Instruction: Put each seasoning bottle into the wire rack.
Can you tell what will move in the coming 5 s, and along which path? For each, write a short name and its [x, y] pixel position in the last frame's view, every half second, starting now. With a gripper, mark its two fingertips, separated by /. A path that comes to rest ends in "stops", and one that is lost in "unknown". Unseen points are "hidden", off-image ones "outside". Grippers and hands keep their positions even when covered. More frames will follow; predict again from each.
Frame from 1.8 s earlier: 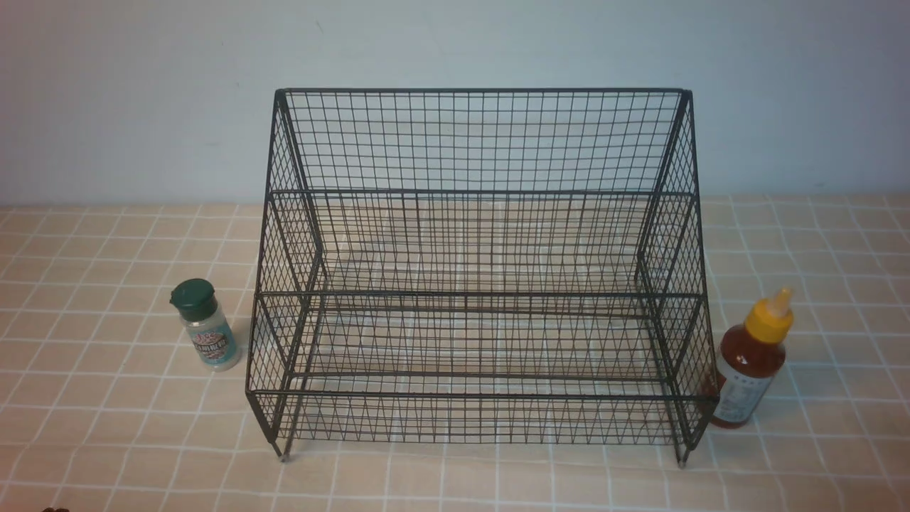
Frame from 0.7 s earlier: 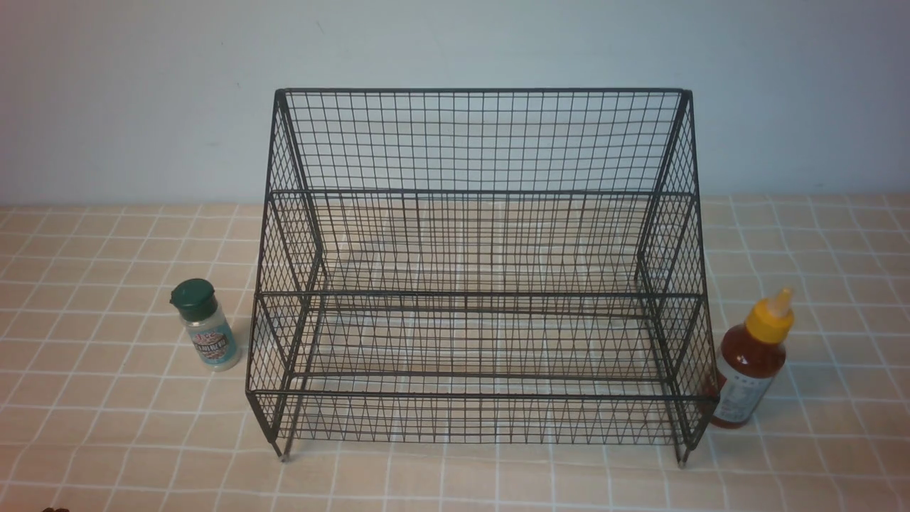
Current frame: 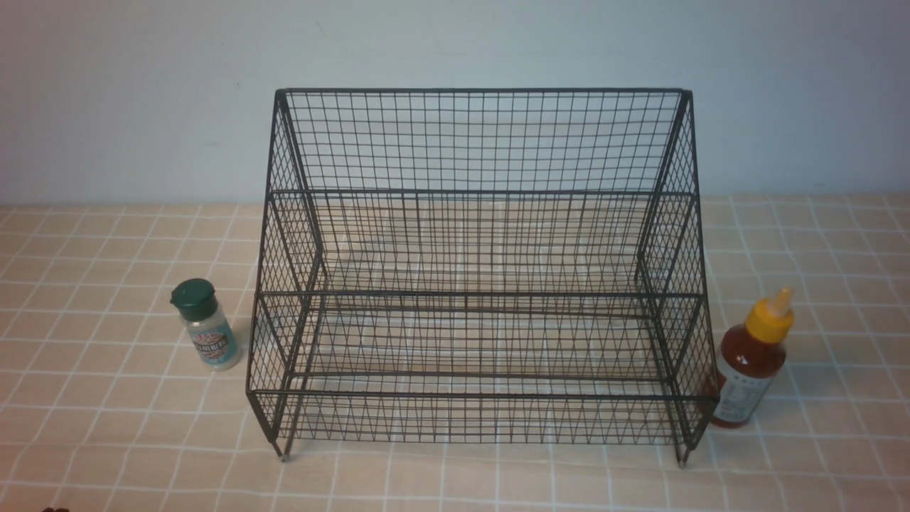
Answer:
red sauce bottle with yellow cap: [749, 364] [749, 364] [749, 364] [755, 363] [826, 236] [678, 299] [618, 350] [617, 367] stops
robot's right gripper: outside [907, 281]/outside [774, 299]/[841, 295] [761, 327]/[797, 325] [855, 182]/[903, 176] [655, 222]/[693, 211] [601, 318]/[633, 303] [614, 321]/[665, 296] outside outside outside

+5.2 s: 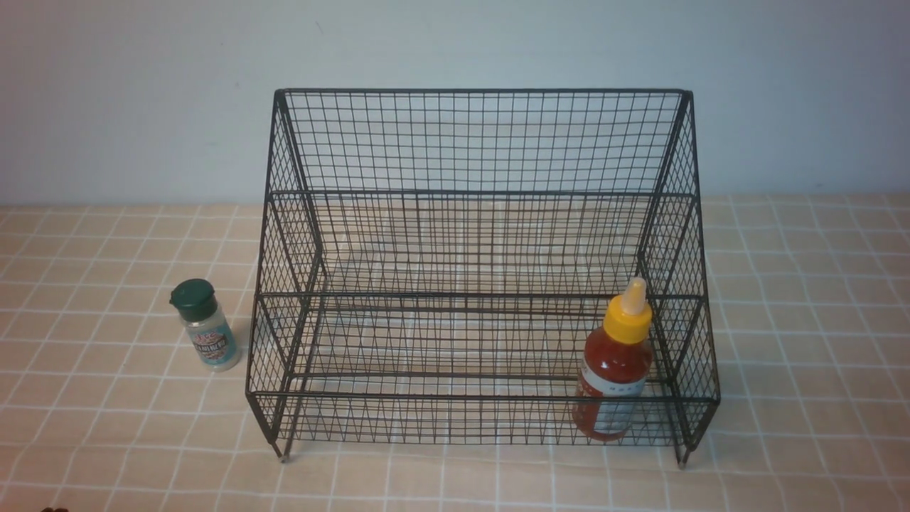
seasoning shaker with green cap: [205, 324] [205, 324] [205, 324] [205, 324] [205, 324] [205, 324] [205, 324] [205, 324] [205, 324] [183, 330] [132, 183]
robot's left gripper: outside outside outside outside outside [120, 341]/[120, 341] [159, 301]/[159, 301] [161, 265]/[184, 263] [163, 304]/[228, 299] [162, 307]/[197, 306] [95, 140]/[143, 144]

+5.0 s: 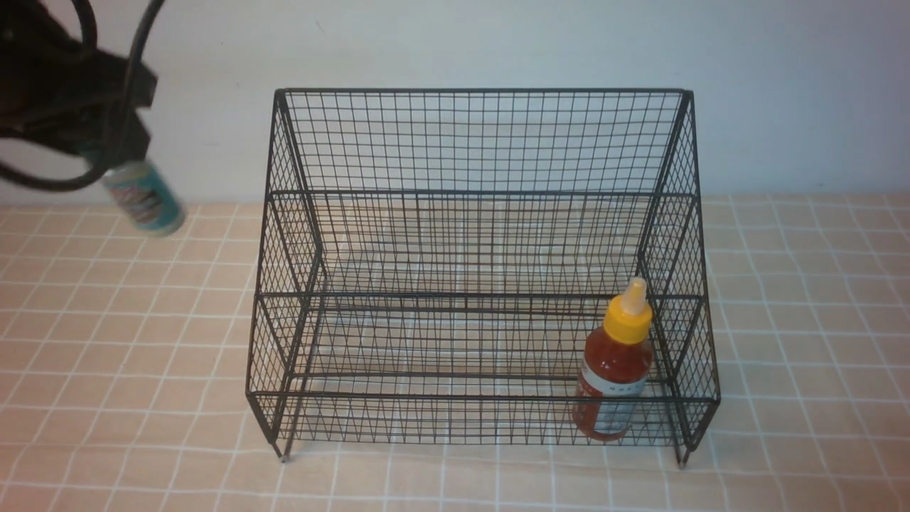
seasoning shaker with green cap: [132, 183] [314, 334] [338, 341] [337, 304] [343, 342] [349, 379] stops
robot's left gripper: [95, 140]/[143, 144] [288, 281]/[330, 297] [343, 290]/[381, 304] [333, 245]/[373, 259] [342, 275]/[380, 285] [337, 336]/[374, 348] [325, 347]/[381, 366] [205, 271]/[222, 276] outside outside outside

